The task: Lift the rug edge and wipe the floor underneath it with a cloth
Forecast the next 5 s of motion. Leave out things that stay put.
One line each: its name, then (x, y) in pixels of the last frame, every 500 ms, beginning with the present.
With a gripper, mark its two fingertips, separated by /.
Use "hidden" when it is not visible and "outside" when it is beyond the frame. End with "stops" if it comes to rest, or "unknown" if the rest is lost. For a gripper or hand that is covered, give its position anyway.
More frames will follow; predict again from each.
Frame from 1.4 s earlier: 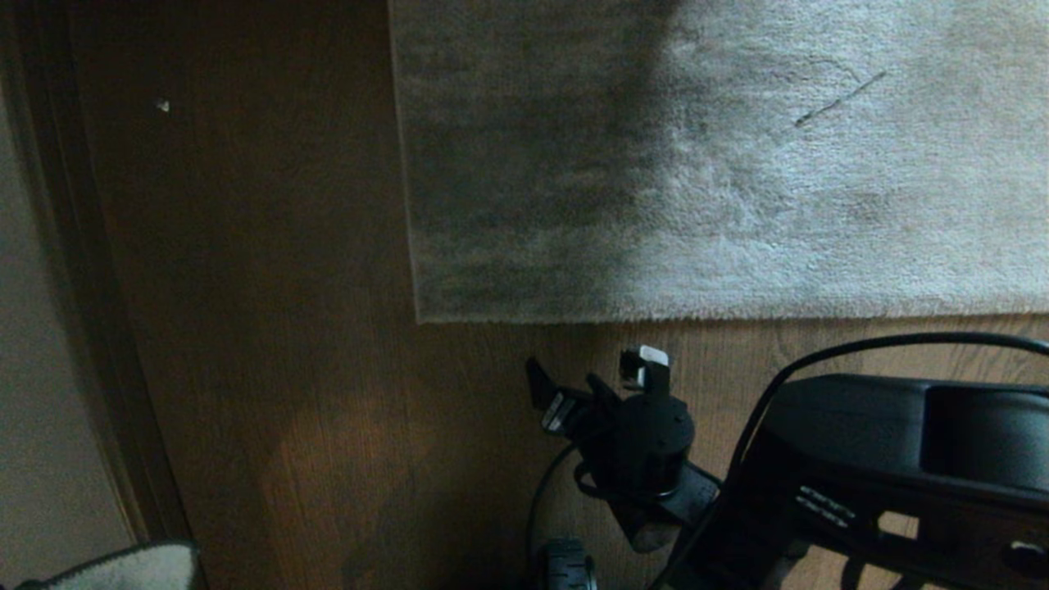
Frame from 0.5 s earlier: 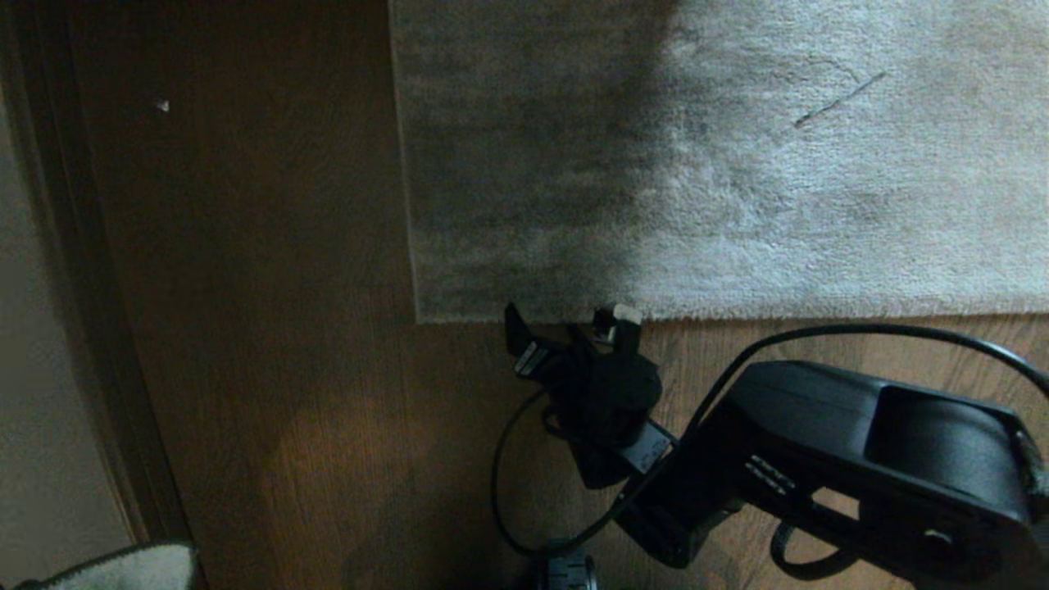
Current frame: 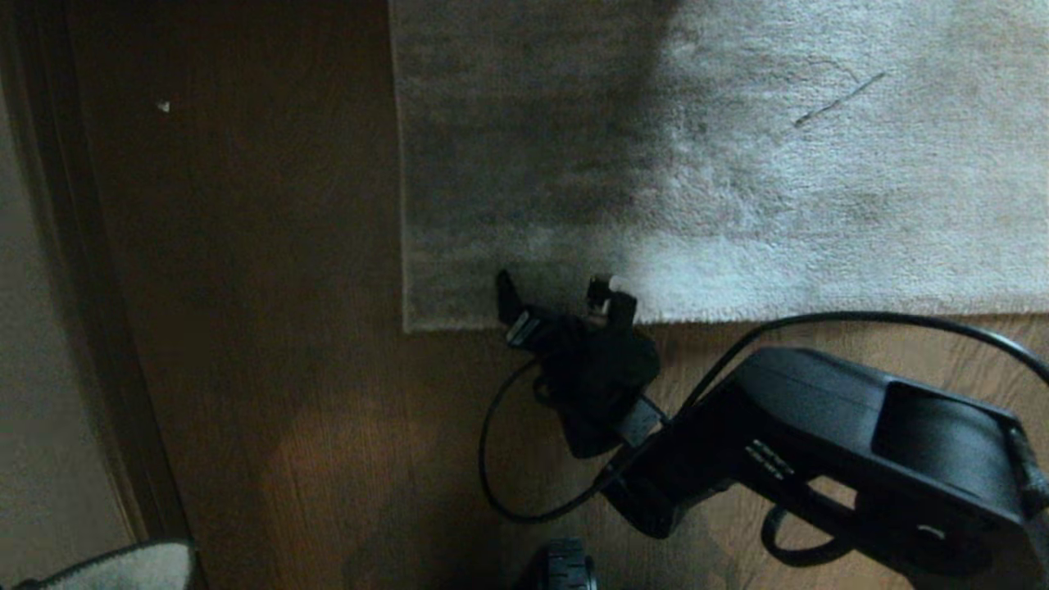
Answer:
grey rug: (723, 159) (722, 158) (722, 158) (721, 157) (721, 156) (721, 156) (750, 146) (803, 126) (822, 120) stops
robot's right gripper: (496, 270)/(557, 288) (509, 204)/(568, 236) (533, 193)/(561, 248) (528, 209)/(546, 267) (530, 240)/(537, 265) (534, 247)/(536, 252) (600, 204)/(600, 210) (714, 106)/(710, 115) (753, 58)/(747, 69) (730, 41)/(725, 52) (717, 39)/(713, 50)

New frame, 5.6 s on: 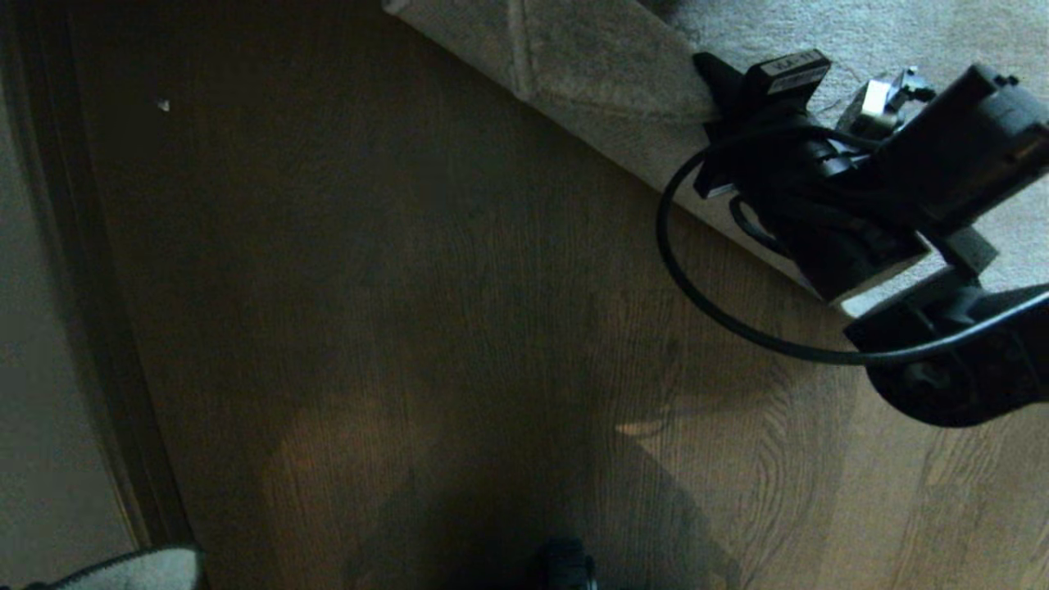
light grey cloth: (126, 579) (127, 565) (190, 511) (344, 452) (498, 393) (586, 341) (620, 288) (590, 276) (540, 229) (485, 173) (512, 221)
robot's left gripper: outside outside (180, 496)/(202, 511) (362, 426)/(378, 442) (491, 377)/(508, 388) (572, 330)/(591, 336) (602, 282)/(621, 286) (577, 273)/(594, 276) (530, 218)/(546, 220) (454, 177)/(469, 178) (424, 199)/(440, 201)
robot's right gripper: (692, 43)/(689, 54) (679, 44)/(676, 54) (688, 17)/(684, 27) (681, 11)/(678, 21) (674, 14)/(671, 24) (671, 23)/(669, 33) (676, 26)/(674, 35) (682, 25)/(680, 35) (688, 22)/(685, 31) stops

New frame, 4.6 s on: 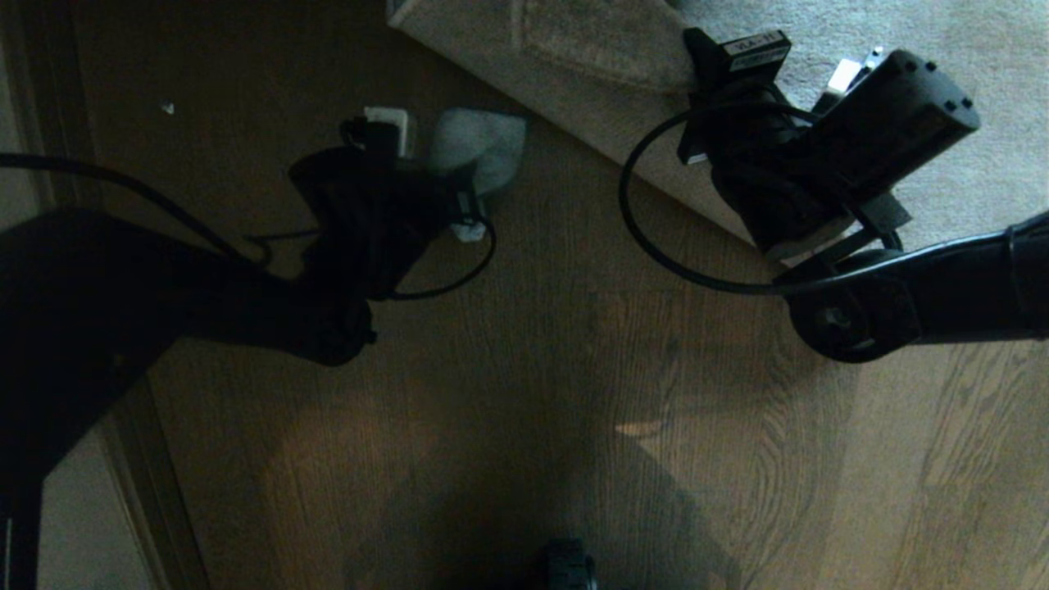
light grey cloth: (474, 162) (522, 236) (570, 310) (609, 357) (607, 298) (557, 236) (479, 189) (477, 272) (561, 381) (614, 322) (565, 247)
robot's left gripper: (438, 171)/(454, 172) (435, 219)/(452, 220) (550, 337)/(569, 346) (592, 352)/(610, 361) (586, 290)/(602, 295) (521, 229)/(536, 231) (443, 167)/(460, 169) (444, 256)/(461, 260) (542, 392)/(559, 404) (619, 304)/(636, 312) (534, 253)/(549, 256)
robot's right gripper: (688, 20)/(686, 30) (692, 14)/(690, 24) (696, 11)/(694, 21) (698, 11)/(695, 21) (700, 22)/(697, 31) (701, 21)/(698, 31) (703, 16)/(701, 26) (708, 10)/(705, 19) (709, 12)/(706, 21) stops

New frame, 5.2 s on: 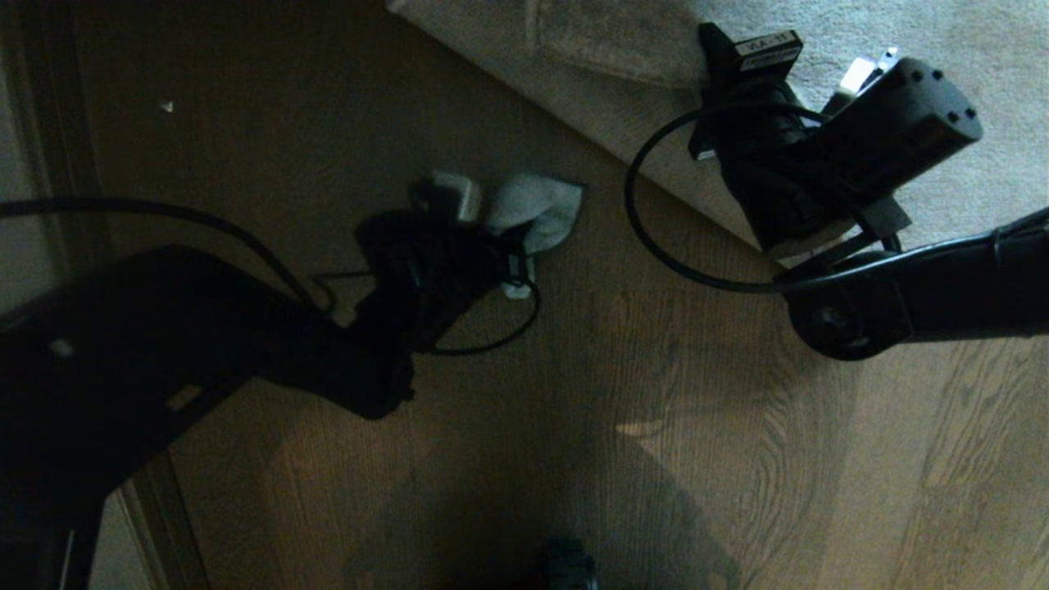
light grey cloth: (531, 221) (505, 276) (480, 330) (485, 384) (580, 368) (566, 294) (488, 226) (416, 225) (337, 327) (265, 438) (215, 508)
robot's left gripper: (493, 217)/(507, 220) (382, 159)/(398, 160) (340, 226)/(357, 229) (472, 387)/(488, 397) (576, 358)/(591, 366) (549, 279)/(563, 283) (462, 215)/(477, 217) (404, 198)/(421, 200) (321, 312)/(340, 317) (252, 421)/(272, 429) (206, 479)/(228, 489)
robot's right gripper: (716, 14)/(713, 24) (714, 13)/(712, 23) (713, 16)/(710, 25) (713, 17)/(710, 27) (710, 24)/(707, 33) stops

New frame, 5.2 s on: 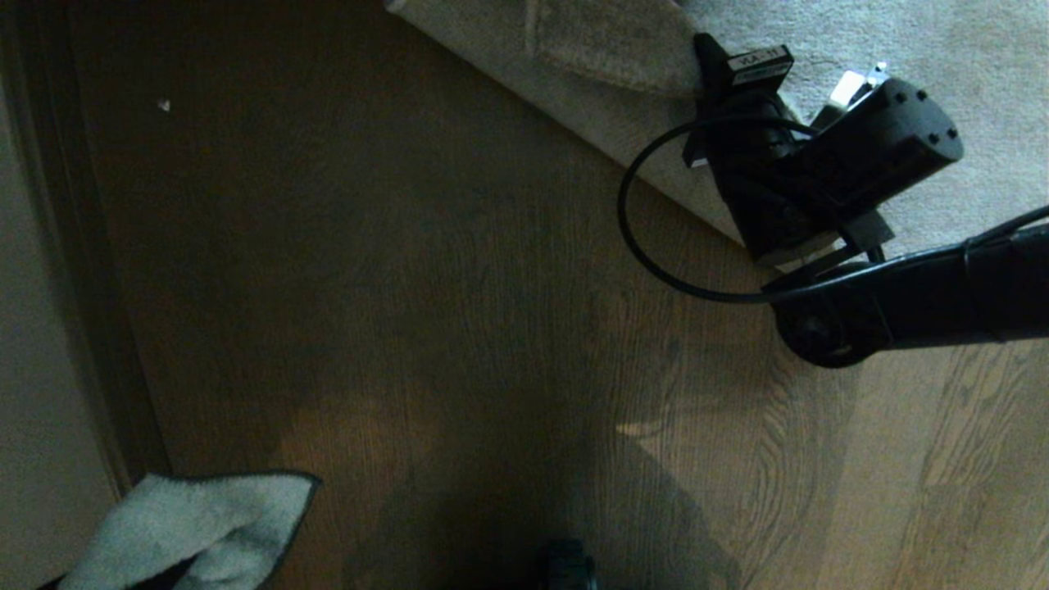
grey rug: (803, 120) (803, 120) (803, 120) (803, 120) (803, 121) (803, 121) (800, 119) (798, 118) (779, 129) (730, 153) (726, 157)
light grey cloth: (190, 541) (220, 587) hidden (237, 587) (145, 579) (118, 574) stops
robot's left gripper: (170, 528)/(193, 540) outside outside outside outside outside stops
robot's right gripper: (705, 29)/(703, 38) (705, 34)/(703, 43) (703, 40)/(701, 48) (703, 44)/(701, 52) (700, 51)/(698, 59) (698, 46)/(695, 54) outside/(677, 10) (673, 11)/(669, 23) (671, 31)/(648, 103) (537, 208)/(541, 275) (493, 318)/(520, 367)

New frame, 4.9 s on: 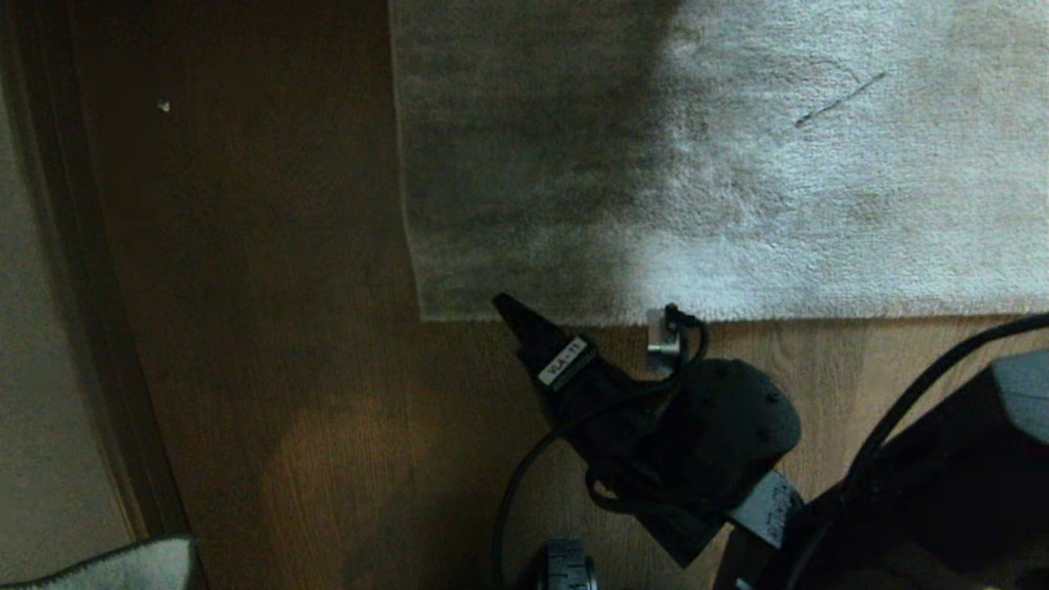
robot's right gripper: (491, 297)/(514, 349) (527, 326)/(544, 357) (600, 290)/(600, 291) (624, 280)/(625, 281) (603, 278)/(603, 279) (589, 289)/(590, 290) (599, 279)/(599, 280) (647, 270)/(647, 271) (738, 311)/(739, 312) (894, 352)/(896, 352) outside

